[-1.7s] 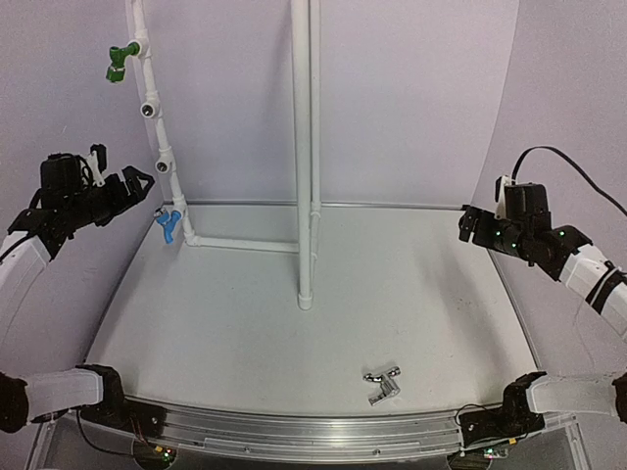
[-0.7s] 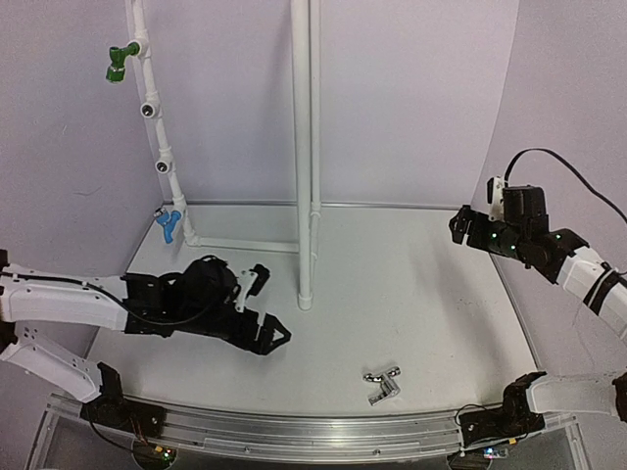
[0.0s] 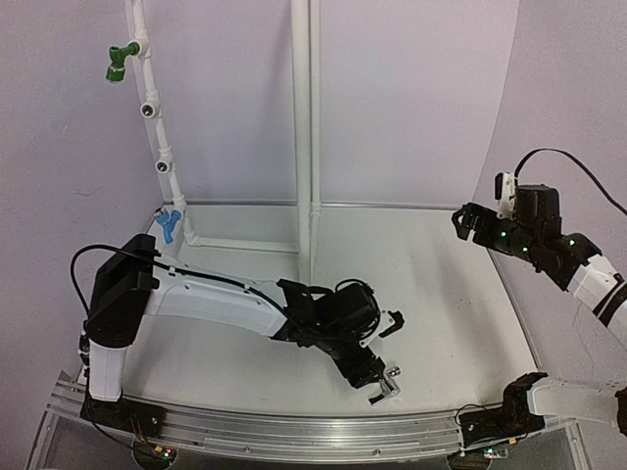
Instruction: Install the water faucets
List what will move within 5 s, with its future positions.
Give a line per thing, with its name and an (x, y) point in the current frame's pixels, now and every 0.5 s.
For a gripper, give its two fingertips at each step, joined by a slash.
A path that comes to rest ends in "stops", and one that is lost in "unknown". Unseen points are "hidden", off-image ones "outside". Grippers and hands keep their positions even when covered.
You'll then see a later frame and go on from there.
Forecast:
chrome faucet: (384, 385) hidden hidden (355, 363) (338, 337) (322, 305) (320, 283) (319, 278) (318, 269) stops
left gripper: (383, 378)/(375, 373) (397, 394)/(377, 388) (396, 386)/(379, 383) (372, 370)/(361, 366) (342, 339)/(337, 334) (322, 306)/(321, 301) (318, 284)/(317, 280) (316, 280)/(315, 275) (313, 275)/(312, 268) (322, 276)/(320, 268) (329, 275)/(326, 267)
right gripper: (452, 219)/(456, 215) (449, 222)/(453, 218) (445, 226)/(449, 222) (433, 238)/(437, 236) (391, 267)/(401, 271) (348, 280)/(362, 291) (323, 259)/(333, 274) (318, 262)/(328, 278) (324, 262)/(330, 274) stops

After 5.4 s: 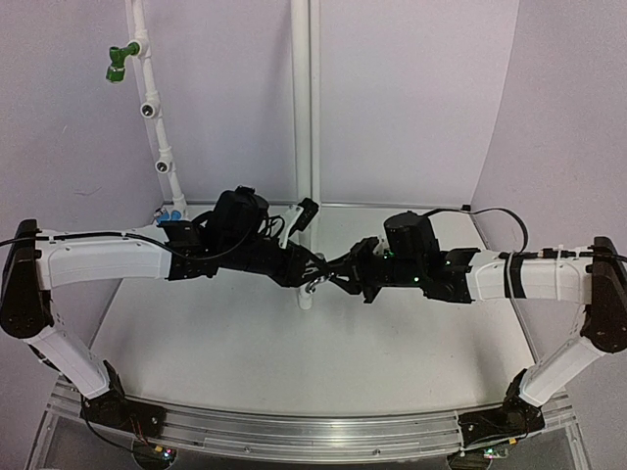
chrome faucet: (317, 271) (315, 274) (260, 268) (236, 266) (231, 267) (227, 253) (217, 230) (208, 217) (202, 209) (209, 216) (217, 223)
white pipe frame with colored faucets: (250, 147) (250, 147) (250, 147) (237, 145) (241, 144) (296, 149) (326, 155) (327, 156) (311, 154) (307, 154) (303, 154)
left gripper: (329, 271)/(326, 264) (320, 271)/(317, 265) (266, 262)/(263, 257) (242, 260)/(239, 255) (238, 260)/(235, 255) (231, 246)/(229, 241) (215, 223)/(216, 216) (203, 215)/(205, 206) (197, 209)/(198, 201) (204, 216)/(205, 206) (212, 222)/(213, 212)
right gripper: (325, 264)/(330, 278) (326, 256)/(350, 273) (294, 218)/(310, 223) (283, 200)/(300, 199) (300, 192)/(319, 191) (357, 199)/(376, 198) (401, 217)/(422, 216) (397, 225)/(419, 223) (382, 228)/(403, 226) (403, 224)/(418, 221) (423, 220)/(433, 217)

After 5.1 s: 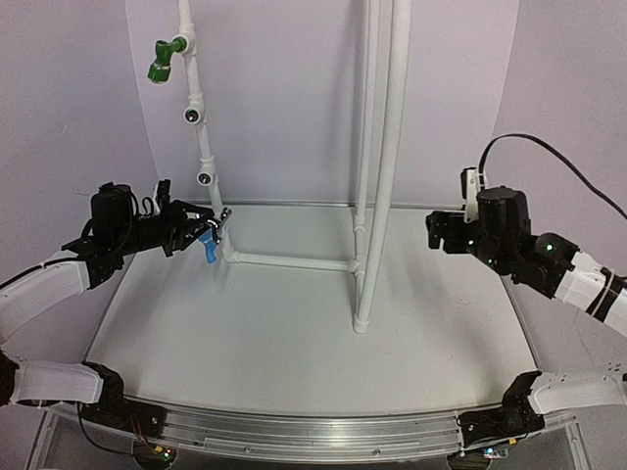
chrome faucet: (218, 224) (262, 225) (302, 212) (315, 220) (317, 219) (320, 216) (320, 212) (315, 209) (310, 209) (258, 209) (191, 203)
left gripper: (213, 223)/(214, 212) (256, 223)/(258, 212) (299, 211)/(301, 200) (311, 218)/(314, 205) (313, 220)/(317, 204) (316, 223)/(320, 205) (321, 222)/(325, 205) (322, 216)/(325, 208) (317, 217)/(320, 210) (265, 216)/(268, 208) (198, 210)/(201, 202)
right gripper: (426, 219)/(435, 216) (377, 207)/(385, 213) (339, 194)/(340, 209) (323, 203)/(325, 214) (324, 206)/(328, 214) (329, 204)/(332, 213) (329, 201)/(332, 210) (325, 200)/(328, 210) (324, 199)/(324, 216) (369, 189)/(368, 212) (398, 197)/(393, 212)

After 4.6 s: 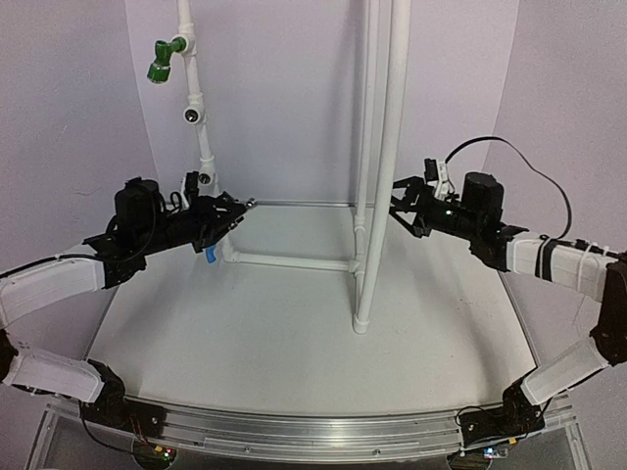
chrome faucet: (236, 209) (179, 202) (177, 209) (179, 201) (184, 193) (187, 188) (188, 186) (188, 184) (191, 183) (193, 182) (194, 179)
white pipe frame with colored faucets: (303, 154) (302, 154) (298, 155) (293, 156) (292, 157) (290, 157) stops
left gripper: (243, 215)/(246, 208) (186, 209)/(189, 201) (184, 215)/(187, 207) (186, 206)/(189, 199) (189, 197)/(192, 189) (193, 191)/(195, 183) (193, 188)/(196, 180) (194, 186)/(197, 179) (196, 184)/(198, 176) (198, 182)/(199, 174) (200, 181)/(202, 174)
right gripper: (389, 185)/(388, 210) (398, 201)/(392, 213) (353, 205)/(346, 219) (344, 210)/(336, 224) (341, 211)/(333, 225) (336, 213)/(328, 226) (332, 214)/(323, 227) (329, 214)/(320, 227) stops

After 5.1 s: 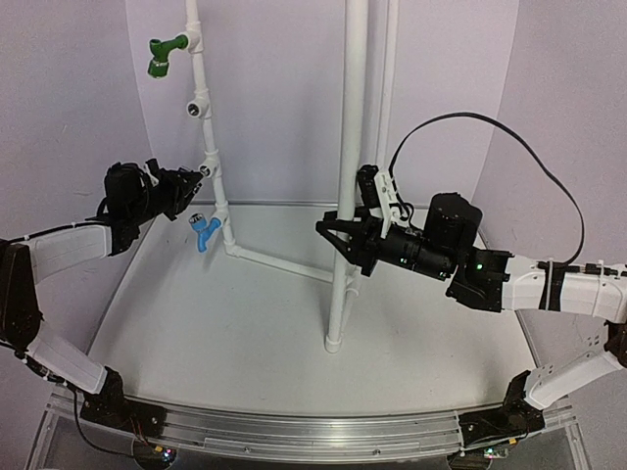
chrome faucet: (194, 178) (194, 176) (195, 173) (196, 172) (188, 173) (174, 180) (178, 185) (188, 188) (194, 181) stops
left gripper: (201, 181)/(203, 174) (204, 180)/(203, 174) (207, 178)/(204, 173) (206, 178)/(201, 173) (199, 178)/(196, 173) (181, 183)/(182, 175) (186, 189)/(184, 178) (195, 192)/(191, 181) (199, 185)/(196, 175) (202, 183)/(198, 172) (204, 183)/(199, 172)

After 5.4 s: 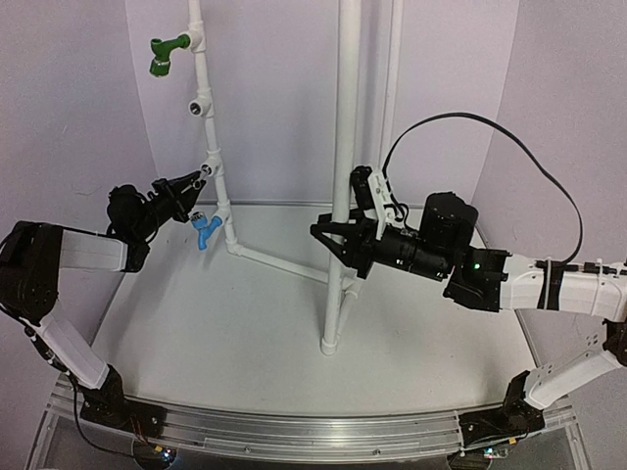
chrome faucet: (198, 179) (197, 179) (196, 180) (195, 180) (194, 179) (194, 177) (194, 175) (197, 172) (200, 171) (205, 171) (210, 172)
left gripper: (205, 182)/(200, 171) (204, 182)/(201, 171) (202, 182)/(201, 172) (201, 182)/(202, 173) (201, 182)/(203, 174) (203, 181)/(204, 174) (205, 180)/(204, 173) (207, 179)/(202, 173) (209, 178)/(201, 173) (214, 179)/(205, 174) (218, 180)/(209, 175)

